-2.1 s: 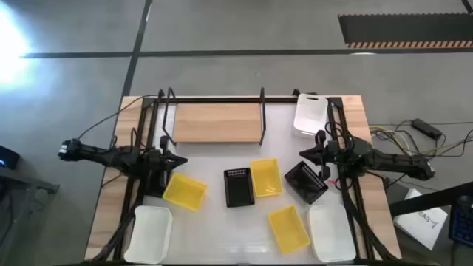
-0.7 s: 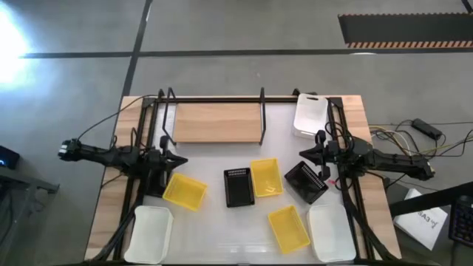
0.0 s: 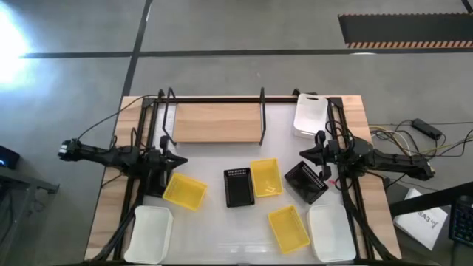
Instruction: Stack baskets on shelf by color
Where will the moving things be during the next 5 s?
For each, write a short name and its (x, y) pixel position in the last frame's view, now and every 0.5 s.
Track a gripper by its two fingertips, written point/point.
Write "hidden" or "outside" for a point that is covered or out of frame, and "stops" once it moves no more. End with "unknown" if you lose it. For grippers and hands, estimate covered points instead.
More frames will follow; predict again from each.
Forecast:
yellow basket: (266, 177) (266, 177) (266, 177) (266, 177) (266, 177) (266, 176) (258, 168) (242, 143) (241, 121) (246, 121) (247, 121)
robot's right gripper: (296, 156)/(296, 156) (300, 174)/(300, 174) (272, 189)/(272, 189) (268, 195)/(265, 187) (268, 196)/(266, 190) (268, 193)/(268, 193) (263, 188)/(263, 188) (238, 152)/(238, 152) (242, 135)/(242, 135) (246, 136)/(246, 136) (246, 137)/(246, 134)

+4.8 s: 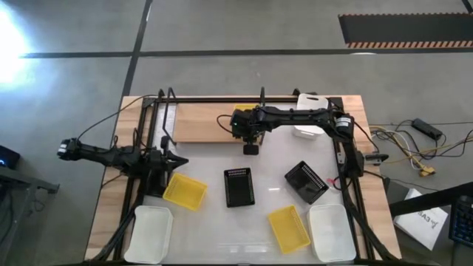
black basket: (239, 187) (239, 187) (239, 187) (239, 187) (239, 187) (239, 187) (238, 187) (221, 162) (217, 145) (216, 132) (216, 119)
robot's right gripper: (246, 136)/(246, 135) (246, 133)/(246, 129) (246, 148)/(247, 145) (259, 188)/(259, 186) (246, 206)/(244, 200) (243, 210)/(241, 202) (243, 204)/(243, 204) (229, 183)/(229, 183) (212, 141)/(212, 141) (217, 132)/(217, 132) (218, 132)/(218, 131)

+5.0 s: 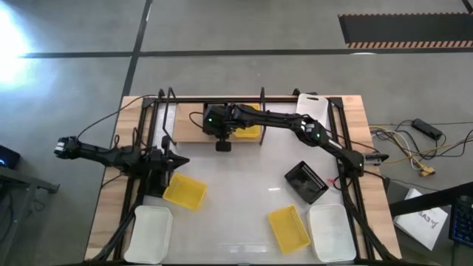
white basket: (149, 234) (149, 234) (149, 234) (149, 234) (149, 234) (149, 234) (149, 234) (149, 234) (149, 234) (158, 233) (197, 238)
robot's left gripper: (191, 162)/(191, 162) (191, 162)/(191, 162) (191, 162)/(191, 162) (187, 153)/(187, 153) (213, 169)/(213, 169) (211, 214)/(211, 214) (178, 240)/(183, 247) (157, 243)/(170, 250) (162, 240)/(172, 245) (169, 252)/(169, 252) (198, 250)/(198, 250)
robot's right gripper: (218, 132)/(218, 131) (218, 135)/(218, 130) (236, 174)/(236, 169) (255, 193)/(255, 188) (259, 193)/(259, 190) (257, 197)/(257, 195) (252, 202)/(252, 199) (253, 204)/(252, 201) stops

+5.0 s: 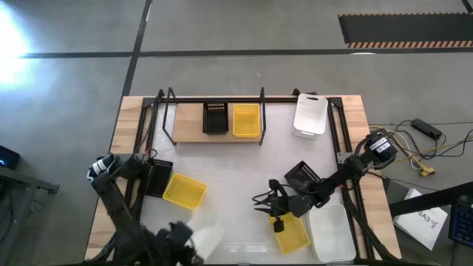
white basket: (197, 238) (213, 184) (227, 166) (231, 168) (234, 169) (235, 169) (228, 168) (230, 157) (200, 118) (186, 105) (186, 110)
robot's left gripper: (198, 250)/(198, 250) (217, 191)/(217, 191) (233, 176)/(233, 176) (234, 183)/(236, 184) (231, 188)/(229, 199) (227, 187)/(223, 196) (232, 195)/(232, 195) (234, 188)/(234, 188) (207, 133)/(207, 133) (196, 129)/(196, 129) (196, 134)/(196, 134)
robot's right gripper: (254, 208)/(254, 205) (256, 211)/(255, 208) (260, 219)/(260, 216) (261, 221)/(261, 218) stops

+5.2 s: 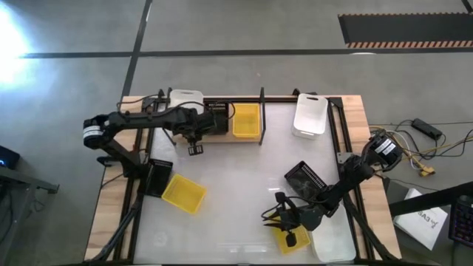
yellow basket: (289, 229) (289, 229) (289, 229) (289, 229) (289, 229) (289, 229) (289, 229) (289, 229) (277, 200) (257, 153) (242, 112)
robot's left gripper: (197, 134)/(197, 134) (198, 135)/(198, 135) (199, 136)/(199, 138) (204, 130)/(205, 135) (199, 125)/(201, 131) (213, 161)/(215, 166) (246, 214)/(246, 219) (255, 222)/(255, 226) (250, 221)/(251, 226) (236, 224)/(238, 229) (234, 222)/(236, 227)
robot's right gripper: (263, 224)/(263, 221) (263, 224)/(263, 221) (263, 224)/(263, 221) (263, 224)/(263, 221) (264, 223)/(263, 220) (274, 239)/(273, 236) (294, 253)/(293, 250) (294, 255)/(290, 247) (292, 245)/(292, 245) (251, 204)/(251, 204) (241, 126)/(241, 126)

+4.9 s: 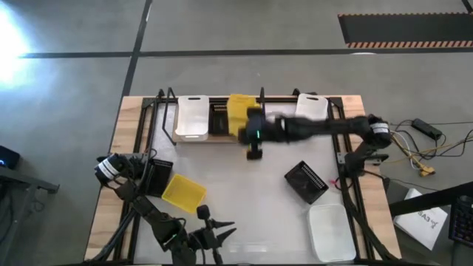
black basket: (306, 183) (306, 183) (306, 183) (306, 183) (306, 183) (306, 183) (306, 183) (306, 182) (306, 182) (301, 184) (274, 196)
robot's left gripper: (235, 223)/(236, 227) (234, 223)/(236, 227) (235, 223)/(236, 227) (235, 223)/(236, 227) (234, 224)/(235, 228) (236, 222)/(237, 227) (266, 197)/(267, 201) (262, 206)/(262, 210) (247, 221)/(248, 225) (242, 228)/(243, 233) (237, 228)/(237, 232)
robot's right gripper: (241, 132)/(241, 132) (243, 123)/(243, 123) (245, 127)/(245, 127) (245, 130)/(245, 127) (241, 153)/(241, 147) (266, 222)/(266, 220) (300, 237)/(300, 235) (303, 203)/(303, 201) (293, 186)/(295, 180) (287, 187)/(288, 183) (262, 211)/(262, 211)

